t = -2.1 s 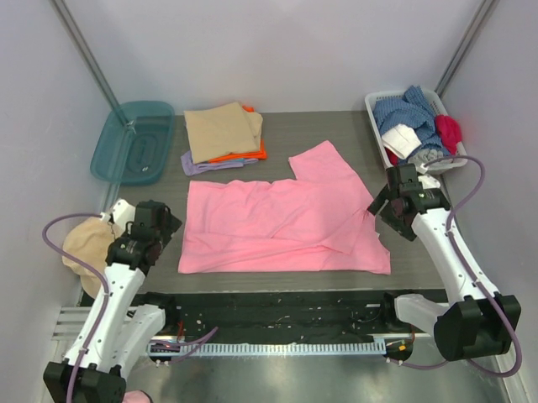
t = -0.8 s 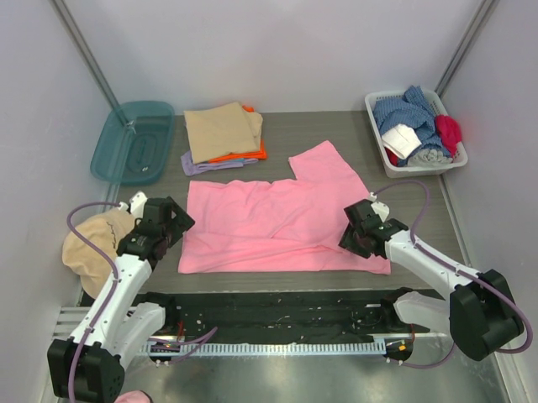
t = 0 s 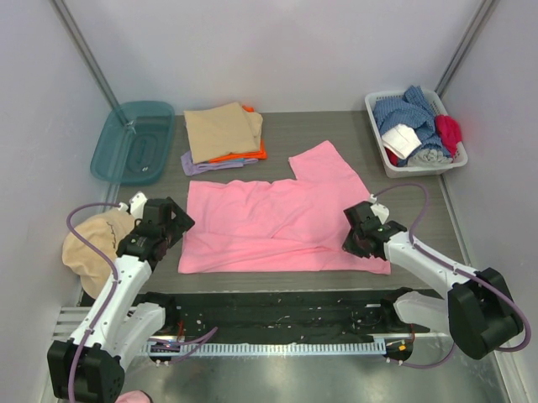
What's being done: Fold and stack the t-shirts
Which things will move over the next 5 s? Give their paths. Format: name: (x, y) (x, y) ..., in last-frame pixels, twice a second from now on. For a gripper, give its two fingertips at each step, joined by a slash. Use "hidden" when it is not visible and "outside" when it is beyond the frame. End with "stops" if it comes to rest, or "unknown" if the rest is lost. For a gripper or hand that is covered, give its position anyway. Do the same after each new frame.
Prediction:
robot's left gripper: (166, 241)/(187, 220) (165, 241)/(187, 220) (165, 241)/(187, 220) (165, 243)/(187, 222) (181, 239)/(206, 224) (185, 239)/(211, 225) (184, 237)/(204, 227) (187, 235)/(198, 230) (187, 234)/(189, 232) (182, 234)/(183, 233) (174, 230)/(188, 222)
robot's right gripper: (348, 249)/(348, 249) (334, 223)/(334, 223) (326, 212)/(326, 212) (311, 201)/(326, 205) (328, 218)/(345, 222) (332, 247)/(348, 251) stops

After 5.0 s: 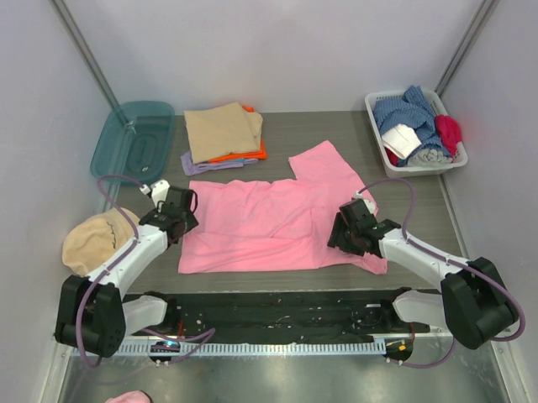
pink t-shirt: (288, 219) (288, 219) (288, 219) (287, 219) (286, 218) (286, 219) (286, 219) (286, 219) (289, 225) (291, 231) (290, 232)
robot's left gripper: (174, 230)/(188, 222) (183, 234)/(194, 228) (187, 235)/(192, 232) (186, 233)/(186, 233) (181, 233)/(182, 232) (162, 219)/(187, 201) (212, 242)/(240, 237) (231, 246)/(259, 246) (238, 260)/(266, 261) (232, 266)/(261, 265) (225, 224)/(258, 220)
robot's right gripper: (329, 244)/(346, 249) (329, 244)/(346, 249) (329, 244)/(346, 249) (329, 244)/(346, 249) (329, 244)/(346, 249) (334, 244)/(351, 249) (318, 245)/(337, 247) (314, 246)/(333, 246) (315, 254)/(335, 255) (325, 264)/(345, 265) (316, 193)/(347, 198)

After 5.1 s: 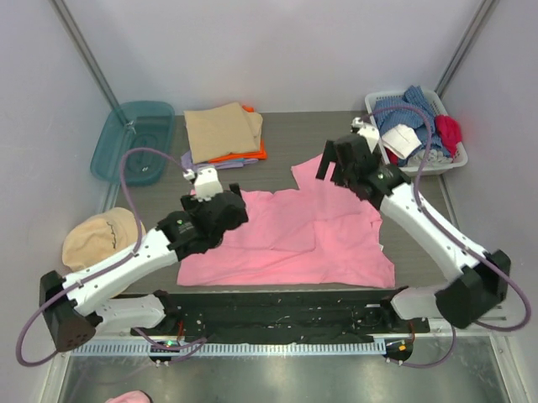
robot's left gripper: (208, 214)/(240, 207) (194, 212)/(226, 205) (194, 219)/(225, 213) (193, 221)/(224, 215) (192, 223)/(223, 216) (189, 224)/(220, 217) (177, 211)/(206, 201) (185, 193)/(209, 184) (188, 194)/(210, 186) (187, 197)/(204, 189) (189, 197)/(203, 190)
robot's right gripper: (324, 171)/(354, 178) (339, 140)/(365, 142) (331, 157)/(351, 157) (327, 156)/(345, 155) (326, 153)/(340, 152) (325, 154)/(331, 153) stops

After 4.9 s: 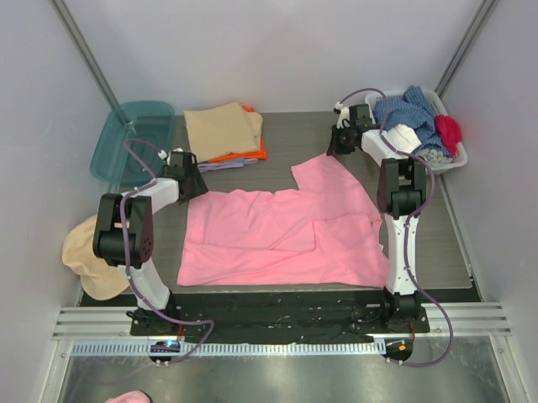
robot's left gripper: (189, 198)/(203, 191) (190, 196)/(200, 191) (192, 194)/(197, 192) (194, 194)/(195, 193) (195, 194)/(195, 193) (195, 185)/(196, 185) (194, 178)/(195, 177) (193, 179)/(194, 179) (195, 194)/(195, 194) (186, 187)/(187, 187) (182, 199)/(182, 198)
robot's right gripper: (328, 154)/(328, 154) (328, 154)/(328, 154) (328, 154)/(328, 154) (328, 154)/(328, 154) (330, 154)/(330, 154) (341, 150)/(341, 150) (348, 138)/(348, 138) (352, 142)/(352, 142) (362, 160)/(362, 160) (373, 173)/(373, 173) (385, 186)/(385, 186)

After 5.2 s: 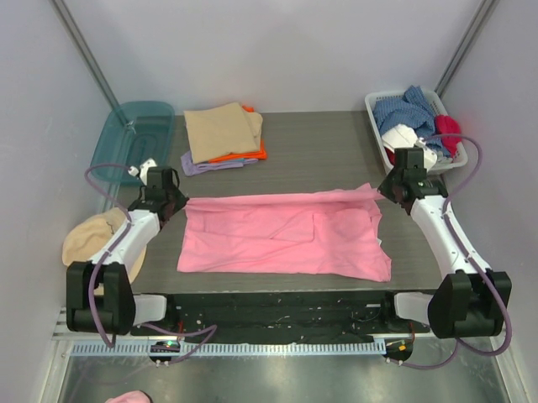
robot's left gripper: (180, 201)/(181, 200) (178, 215)/(178, 215) (177, 228)/(177, 228) (178, 232)/(178, 232) (178, 239)/(178, 238) (178, 243)/(178, 242) (170, 252)/(180, 242) (166, 227)/(180, 214) (172, 231)/(187, 217) stops
robot's right gripper: (387, 190)/(387, 190) (385, 214)/(385, 214) (387, 224)/(387, 224) (387, 231)/(387, 231) (384, 241)/(384, 241) (383, 247)/(383, 247) (376, 242)/(392, 260) (362, 216)/(379, 228) (343, 213)/(356, 220) (340, 218)/(349, 222) (338, 222)/(345, 225)

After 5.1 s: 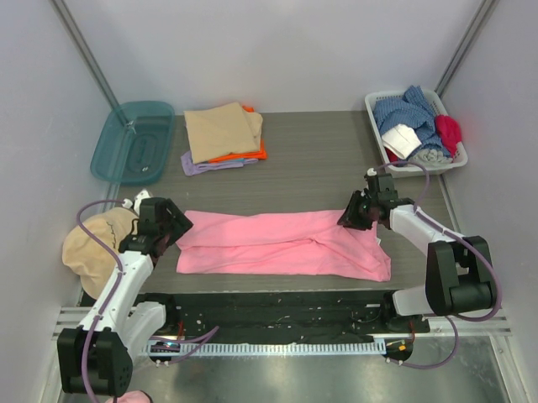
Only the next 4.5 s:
pink t-shirt: (286, 243) (286, 243) (286, 243) (286, 243) (286, 243) (286, 243) (286, 243) (286, 243) (288, 243) (288, 230)
robot's left gripper: (173, 235)/(189, 221) (174, 236)/(189, 222) (175, 237)/(190, 223) (176, 237)/(191, 224) (199, 205)/(217, 196) (296, 191)/(312, 197) (320, 208)/(333, 219) (328, 214)/(336, 222) (332, 226)/(332, 226) (340, 212)/(340, 212)
robot's right gripper: (339, 222)/(344, 224) (339, 224)/(340, 224) (333, 234)/(334, 234) (333, 255)/(333, 255) (327, 244)/(343, 249) (340, 209)/(356, 215) (344, 215)/(362, 221) (346, 218)/(364, 225) (346, 220)/(364, 227) (345, 223)/(364, 230)

